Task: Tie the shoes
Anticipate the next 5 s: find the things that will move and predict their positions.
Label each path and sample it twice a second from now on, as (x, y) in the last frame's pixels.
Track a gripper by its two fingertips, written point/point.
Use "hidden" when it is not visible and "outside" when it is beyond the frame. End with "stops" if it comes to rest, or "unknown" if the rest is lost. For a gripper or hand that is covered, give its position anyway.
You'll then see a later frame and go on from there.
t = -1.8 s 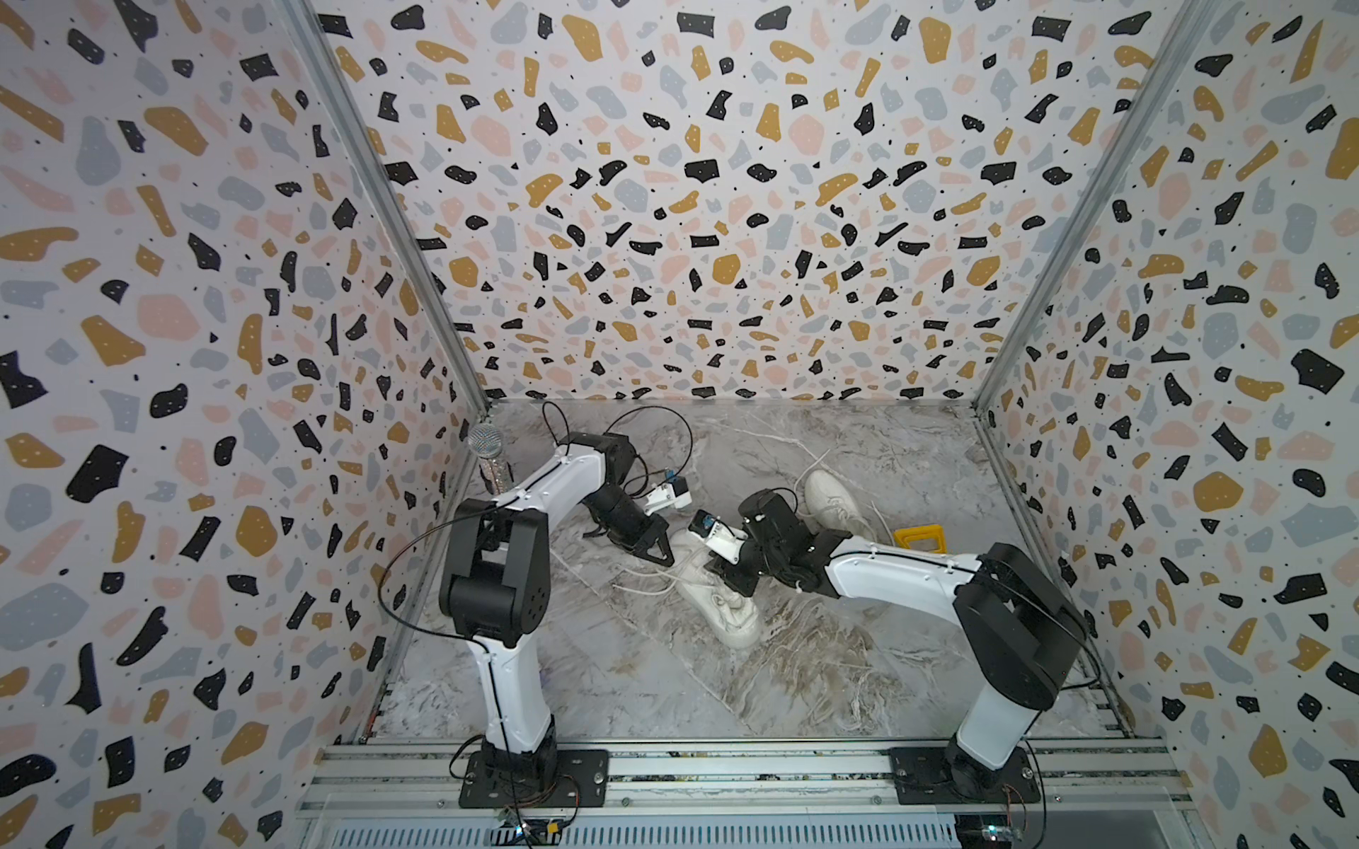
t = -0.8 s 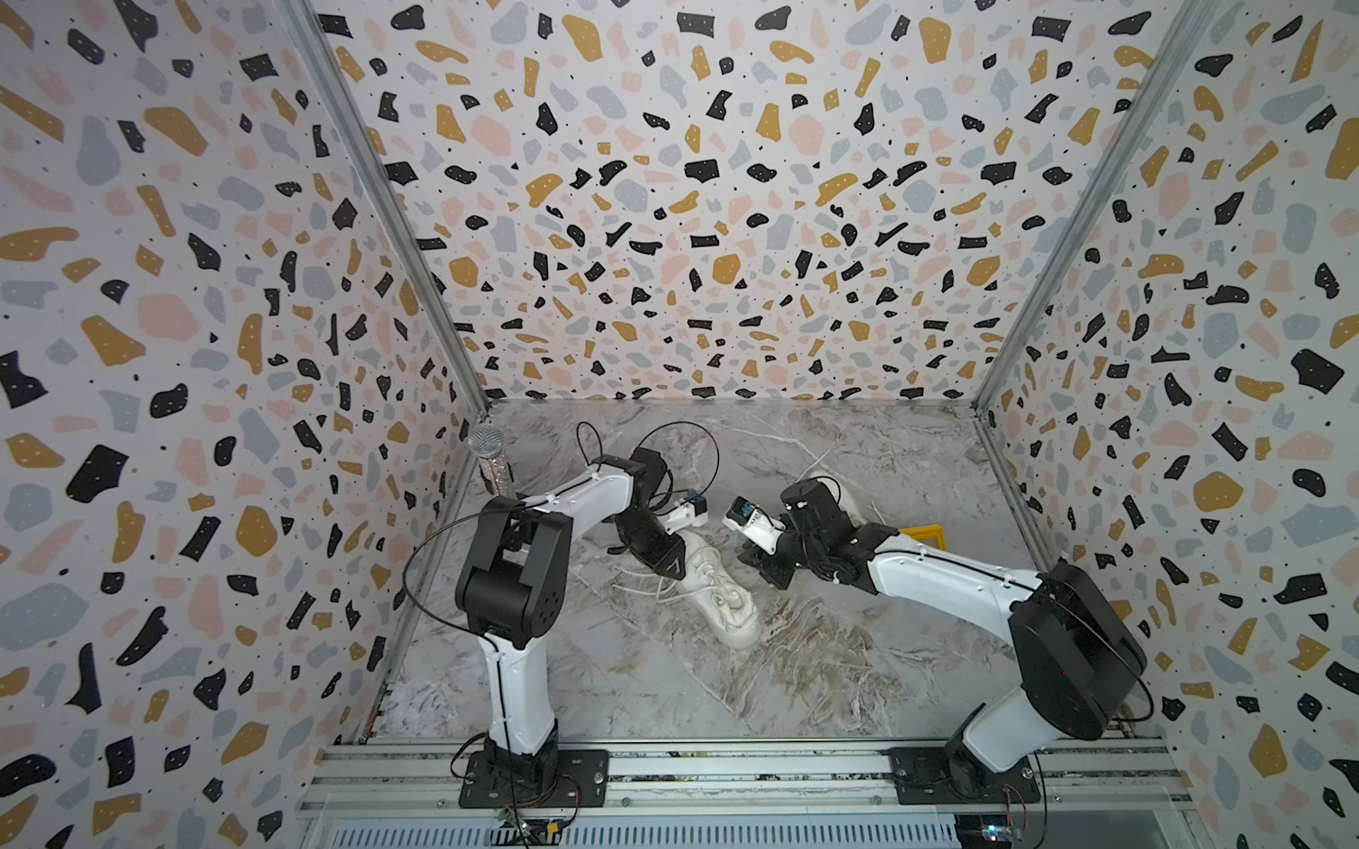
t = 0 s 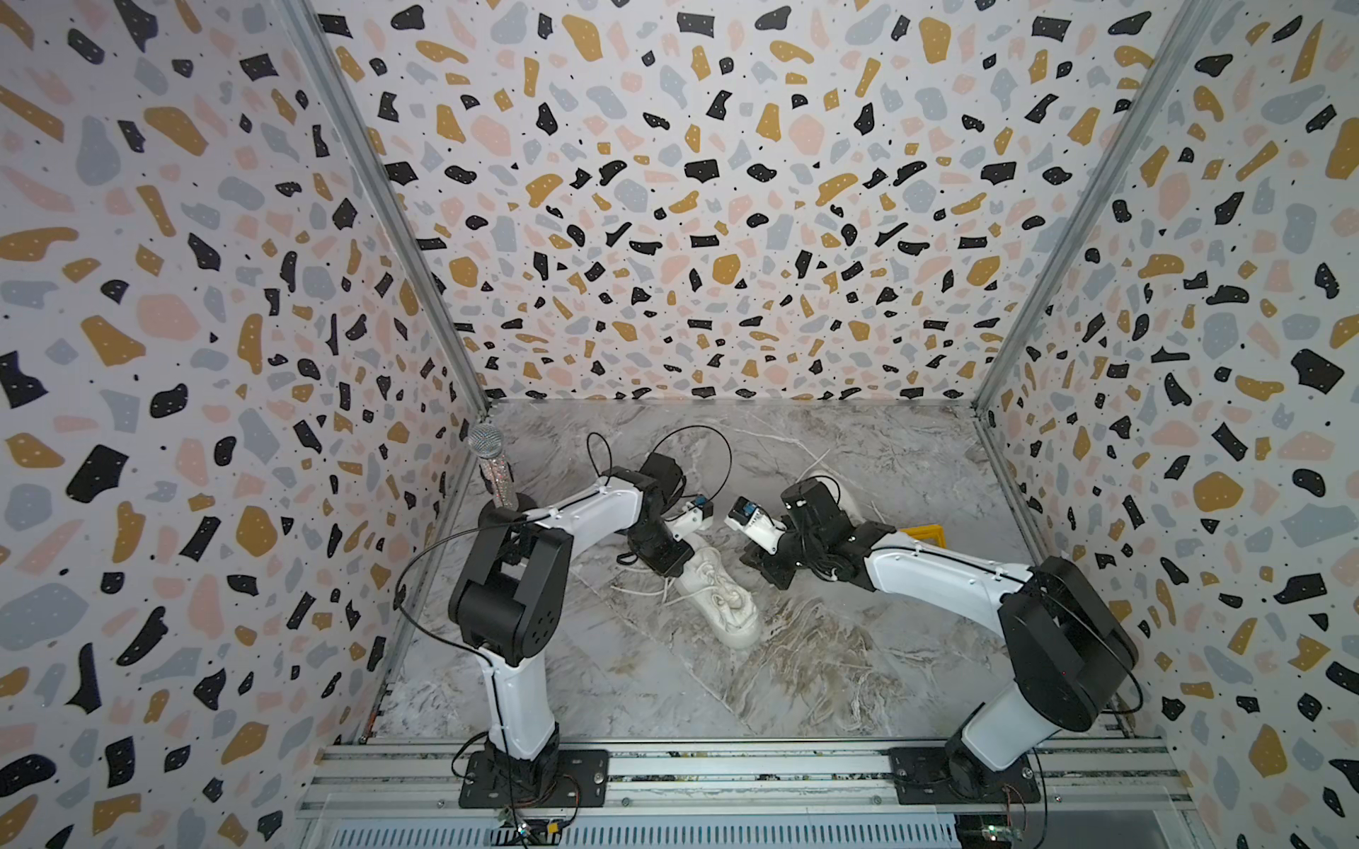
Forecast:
left gripper: (677, 577)/(684, 571) (677, 573)/(682, 569) (683, 570)/(687, 566) (686, 568)/(690, 564) (684, 565)/(688, 560) (676, 560)/(680, 556) (667, 565)/(671, 560) (655, 581)/(660, 576) (639, 597)/(647, 591) (633, 598)/(646, 593) (612, 592)/(622, 588)
right gripper: (743, 560)/(758, 573) (726, 567)/(733, 575) (705, 569)/(709, 576) (689, 569)/(694, 575) (684, 568)/(688, 574) (690, 561)/(693, 568) (702, 557)/(706, 563) (708, 562)/(712, 568) (710, 562)/(714, 569) (711, 562)/(715, 569) (733, 561)/(736, 568)

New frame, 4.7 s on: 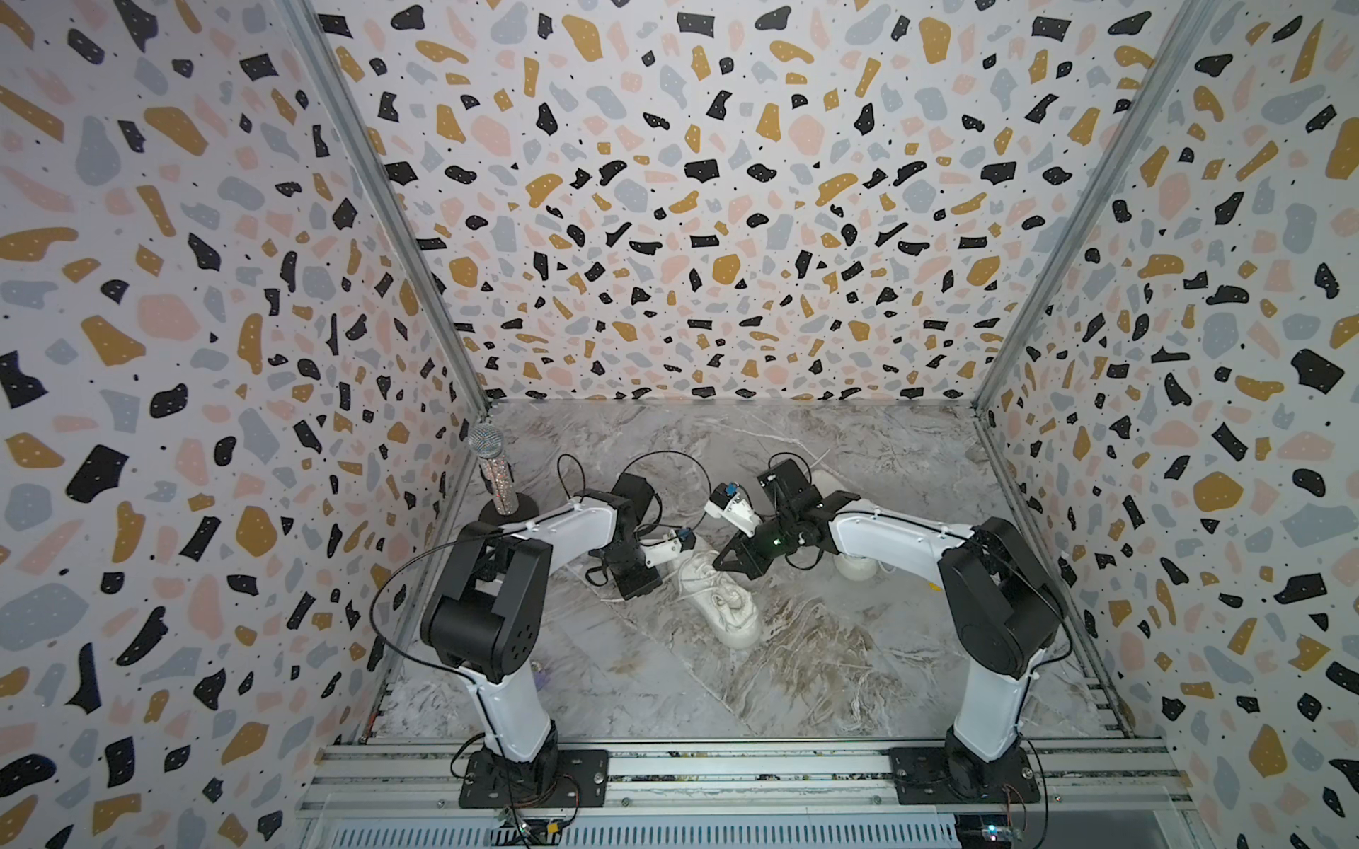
left gripper: (631, 599)/(646, 594) (601, 588)/(607, 584) (563, 622)/(569, 620) (548, 624)/(554, 621) (567, 608)/(575, 604) (637, 544)/(641, 539) (641, 538)/(646, 534) (641, 537)/(646, 533) (641, 537)/(646, 533) (641, 537)/(646, 533) (636, 553)/(640, 548)
right gripper: (711, 562)/(716, 569) (747, 560)/(750, 567) (856, 552)/(860, 558) (888, 562)/(892, 570) (892, 567)/(896, 575) (840, 587)/(845, 593) (760, 584)/(764, 591) (700, 576)/(703, 583) (689, 568)/(692, 574) stops

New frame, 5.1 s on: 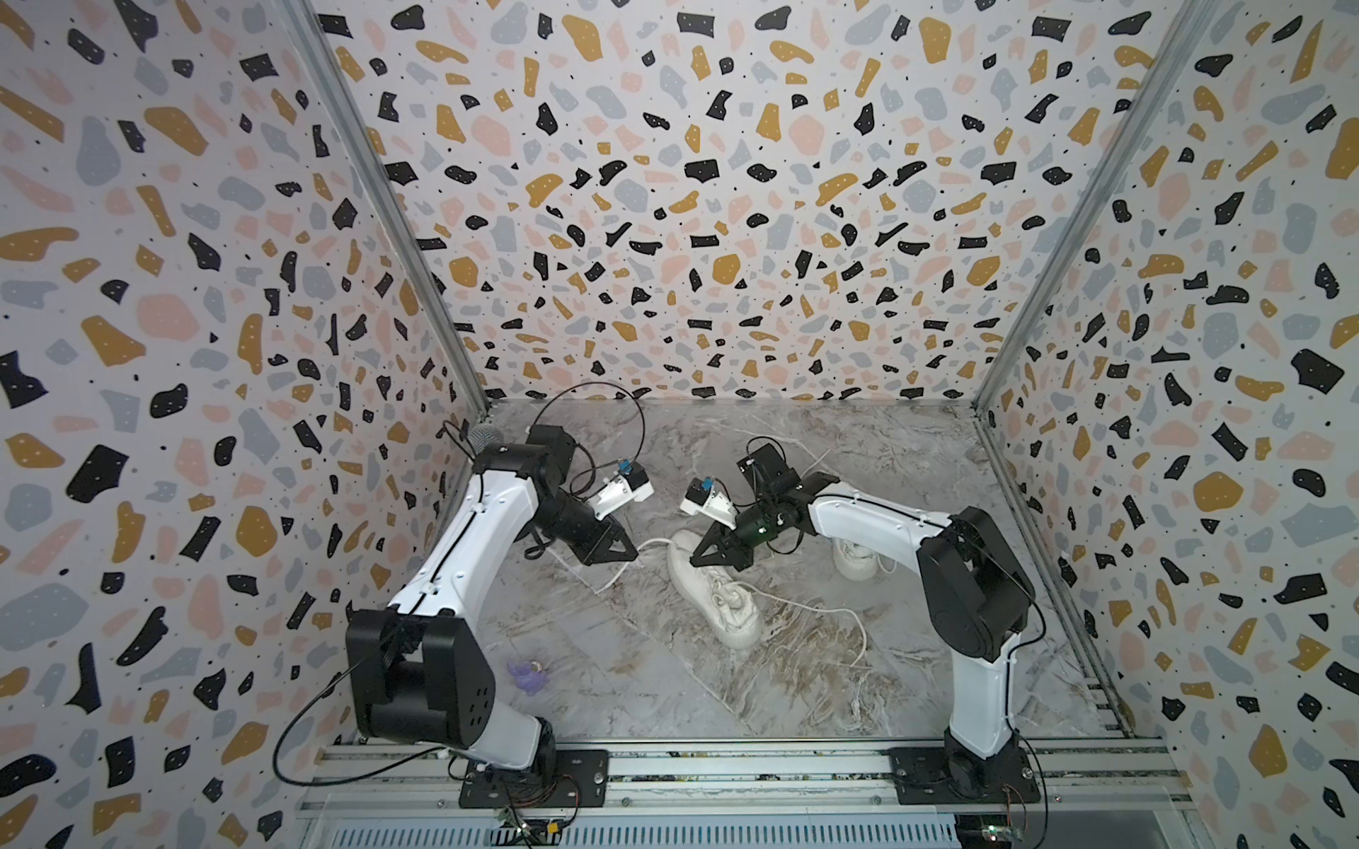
left gripper: (633, 560)/(637, 556) (663, 609)/(669, 603) (679, 596)/(686, 590) (714, 585)/(718, 579) (719, 579)/(726, 573) (715, 574)/(721, 568) (713, 570)/(718, 565) stops
right gripper: (690, 558)/(692, 565) (709, 558)/(713, 565) (707, 554)/(711, 558) (705, 548)/(709, 554) (705, 548)/(709, 554) (713, 569)/(717, 575) (723, 595)/(727, 601) (733, 621)/(737, 627) (742, 614)/(746, 621) (730, 623)/(734, 630) (813, 618)/(817, 624)

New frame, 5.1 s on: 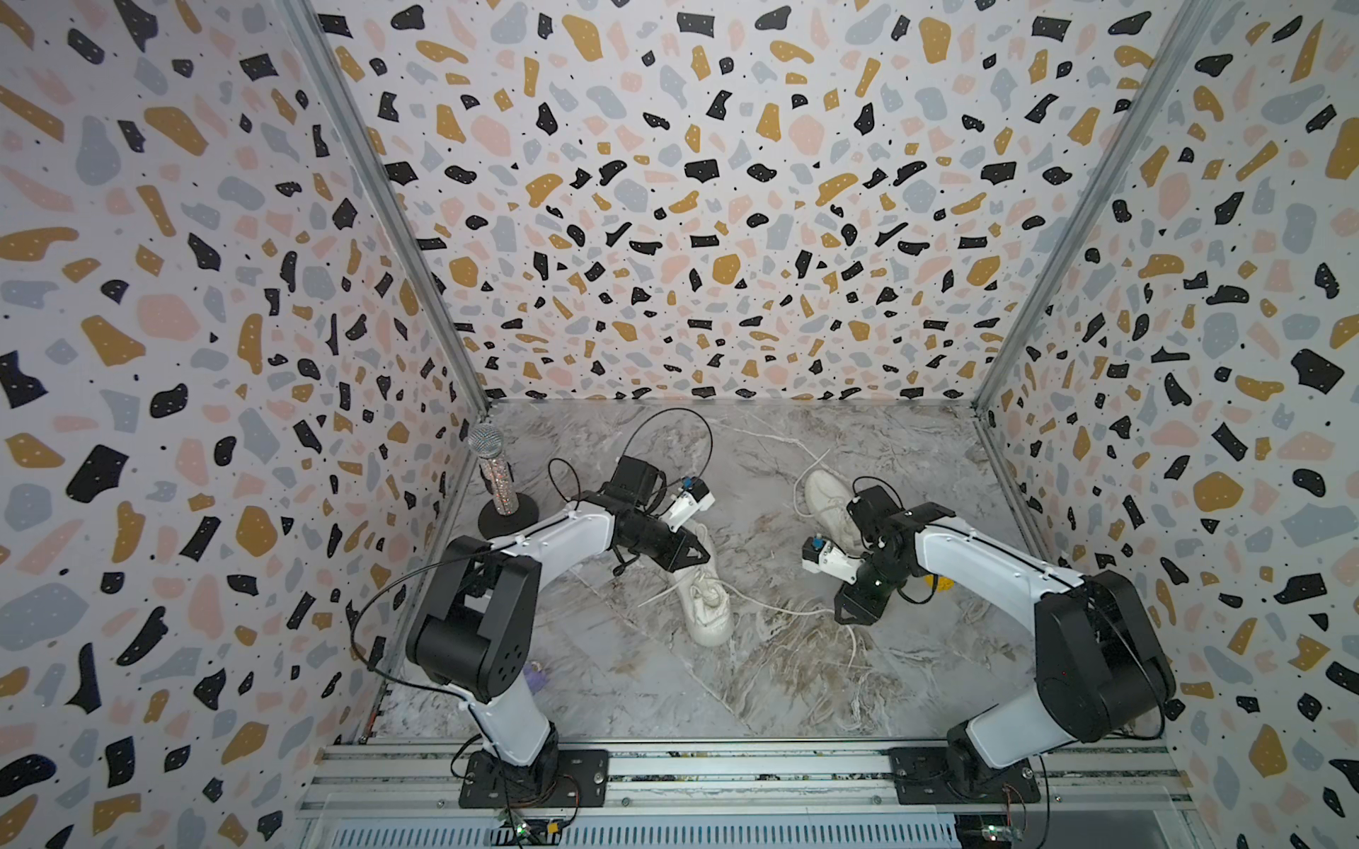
left gripper: (705, 562)/(709, 558) (708, 563)/(712, 559) (709, 565)/(713, 561) (709, 569)/(713, 562) (709, 569)/(713, 562) (709, 569)/(713, 562) (712, 570)/(716, 564) (714, 572)/(719, 565) (716, 573)/(720, 567) (716, 573)/(720, 567) (669, 556)/(673, 552)
right gripper: (835, 616)/(839, 622) (837, 620)/(843, 628) (796, 555)/(800, 563) (712, 505)/(714, 511) (684, 524)/(686, 531) (735, 516)/(737, 520) (714, 536)/(716, 543) (700, 540)/(702, 547) stops

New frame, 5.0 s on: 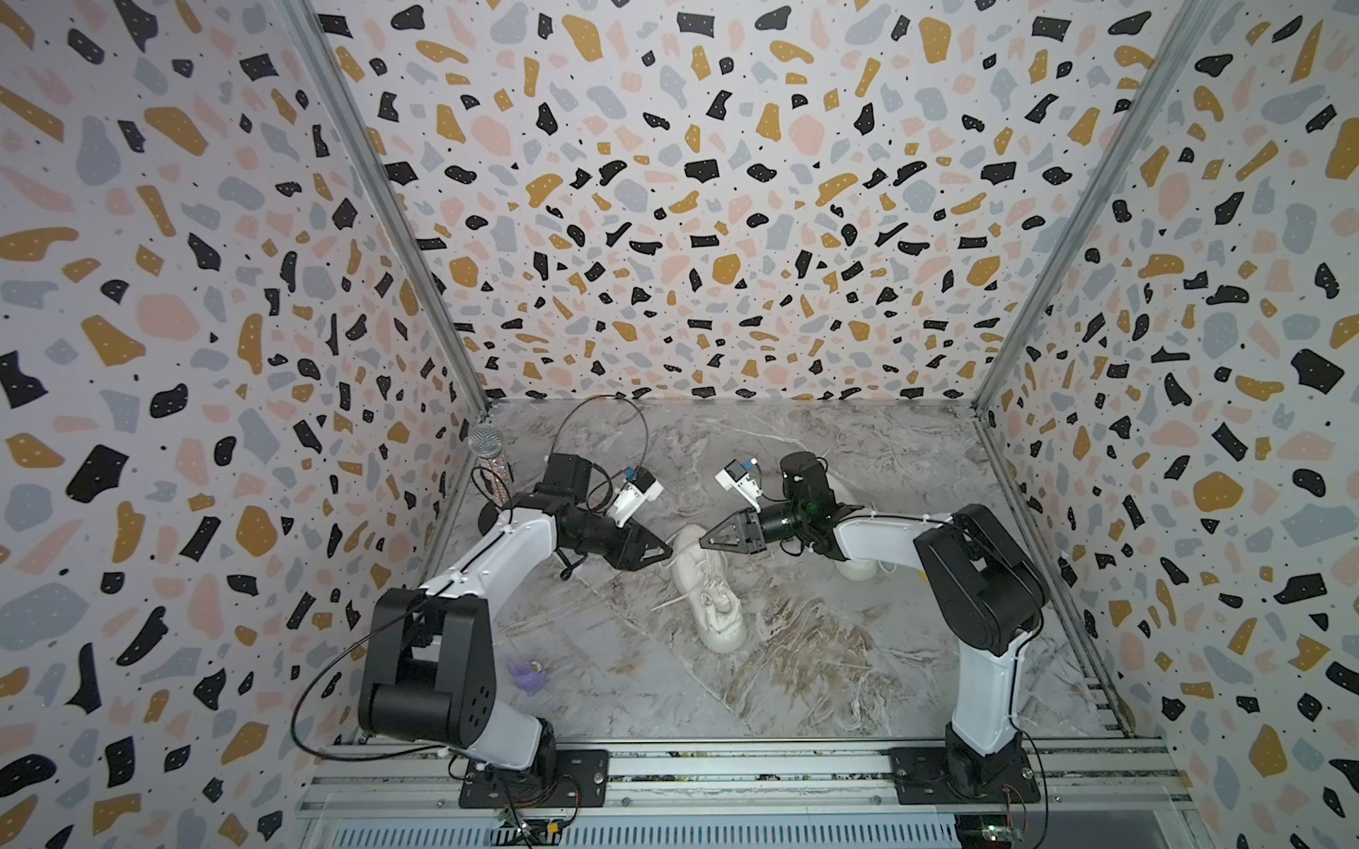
left gripper: (669, 556)/(673, 552) (656, 543)/(665, 537) (661, 553)/(670, 546) (658, 551)/(667, 545) (662, 555)/(670, 549) (698, 585)/(705, 579) (730, 606)/(737, 600) (731, 606)/(739, 600) (722, 616)/(728, 609) (696, 577)/(701, 571) (709, 562)/(713, 556)

